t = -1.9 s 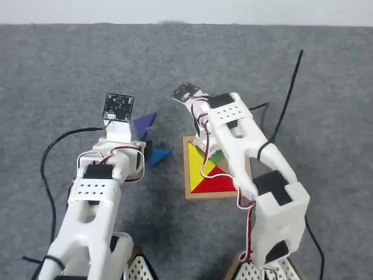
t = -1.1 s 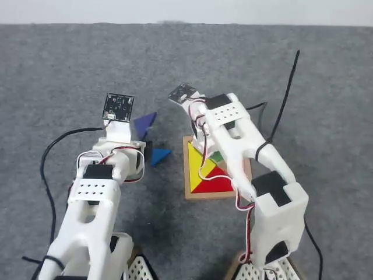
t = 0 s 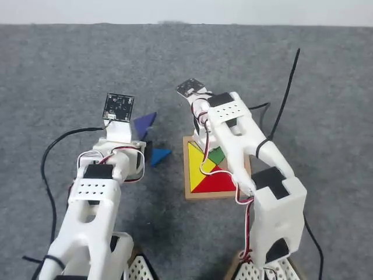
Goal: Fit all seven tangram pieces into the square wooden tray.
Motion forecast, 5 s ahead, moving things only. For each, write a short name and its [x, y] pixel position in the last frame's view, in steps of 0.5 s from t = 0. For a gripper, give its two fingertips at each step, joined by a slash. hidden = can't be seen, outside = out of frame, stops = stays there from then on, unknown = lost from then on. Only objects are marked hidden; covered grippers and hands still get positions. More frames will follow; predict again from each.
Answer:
small blue triangle piece: [159, 156] [159, 156] [159, 156] [159, 156] [159, 156] [158, 156] [178, 156] [197, 147] [199, 136] [202, 139] [207, 144]
left gripper: [128, 157]/[148, 156] [128, 157]/[148, 156] [122, 148]/[142, 152] [145, 146]/[159, 157] [152, 148]/[163, 160] [153, 150]/[162, 161] [175, 150]/[185, 161] [194, 142]/[205, 151] [192, 132]/[207, 135] [196, 136]/[211, 134] [200, 139]/[218, 134]
right gripper: [207, 153]/[224, 142] [213, 159]/[230, 149] [251, 164]/[269, 161] [265, 179]/[283, 177] [268, 182]/[286, 180] [268, 182]/[286, 180] [268, 182]/[286, 180] [270, 182]/[288, 181] stops

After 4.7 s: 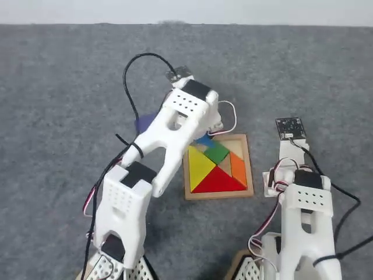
small blue triangle piece: [204, 139] [209, 147] [209, 148] [210, 148] [210, 149] [210, 151] [209, 154] hidden hidden hidden hidden
left gripper: [198, 138]/[212, 134] [202, 141]/[221, 135] [200, 124]/[217, 135] [206, 131]/[218, 143] [207, 134]/[218, 146] [204, 134]/[216, 146] [207, 141]/[217, 153] [212, 152]/[220, 165] [210, 154]/[218, 167] [206, 153]/[214, 165] [200, 146]/[209, 159]

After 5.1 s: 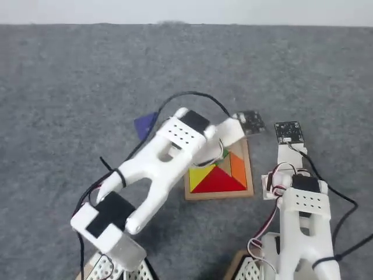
small blue triangle piece: hidden [203, 143] [208, 149] [209, 149] hidden hidden hidden hidden hidden [201, 145] [201, 145]
left gripper: [199, 145]/[208, 157] [194, 130]/[205, 141] [204, 135]/[215, 146] [206, 133]/[217, 146] [208, 155]/[217, 168] [199, 151]/[208, 164] [196, 147]/[205, 160] [208, 152]/[217, 164] [197, 141]/[207, 153] [163, 118]/[176, 127] [125, 110]/[140, 117]
right gripper: [270, 185]/[288, 184] [270, 185]/[288, 184] [270, 185]/[288, 184] [271, 185]/[288, 184] [275, 185]/[292, 185] [280, 185]/[298, 187] [281, 185]/[298, 187] stops

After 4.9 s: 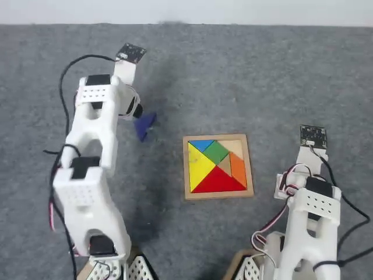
purple triangle piece: [145, 124] [146, 132] [148, 137] [146, 137] [140, 139] [138, 140] [138, 142] [139, 147] [143, 154] [145, 158] [146, 157]
left gripper: [123, 108]/[139, 116] [130, 113]/[145, 119] [128, 108]/[145, 115] [135, 122]/[151, 130] [134, 127]/[149, 134] [129, 129]/[144, 136] [129, 136]/[145, 142] [131, 144]/[147, 149] [134, 149]/[150, 155] [137, 154]/[152, 160] [140, 154]/[152, 159]

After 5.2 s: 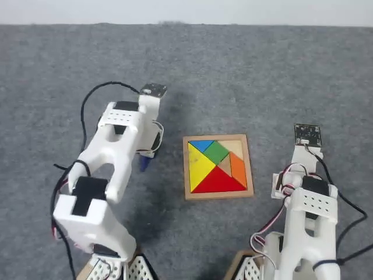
purple triangle piece: [146, 157] [166, 158] [209, 148] [223, 157] [228, 162] [229, 161] [229, 160] [227, 160] [226, 160] [228, 159] [231, 159]
left gripper: [141, 153]/[152, 156] [162, 153]/[172, 157] [206, 144]/[215, 149] [220, 152]/[229, 159] [220, 150]/[229, 157] [218, 154]/[227, 161] [216, 157]/[225, 164] [211, 157]/[220, 164] [207, 157]/[216, 164] [214, 155]/[223, 162] [220, 155]/[229, 162]
right gripper: [280, 185]/[297, 187] [281, 185]/[298, 187] [284, 185]/[302, 188] [284, 185]/[302, 188] [284, 185]/[302, 188] [285, 185]/[303, 188] [287, 185]/[304, 188] [292, 185]/[309, 189] [297, 185]/[314, 190] stops

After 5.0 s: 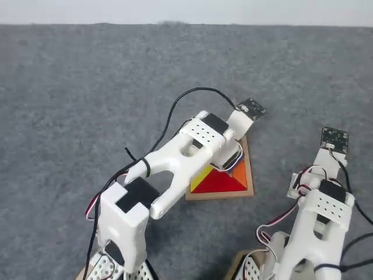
left gripper: [220, 155]/[229, 162] [224, 157]/[233, 164] [225, 152]/[233, 159] [223, 149]/[232, 156] [198, 145]/[208, 151] [118, 147]/[131, 149] [118, 153]/[130, 155] [117, 160]/[130, 161] [118, 163]/[131, 165] [120, 164]/[133, 166] [120, 166]/[133, 167]
right gripper: [297, 185]/[314, 190] [296, 185]/[313, 190] [295, 185]/[312, 189] [295, 185]/[312, 189] [286, 180]/[303, 183] [250, 164]/[265, 161] [238, 168]/[252, 163] [227, 171]/[239, 165] [222, 172]/[233, 166] [227, 169]/[238, 163] [230, 168]/[241, 163]

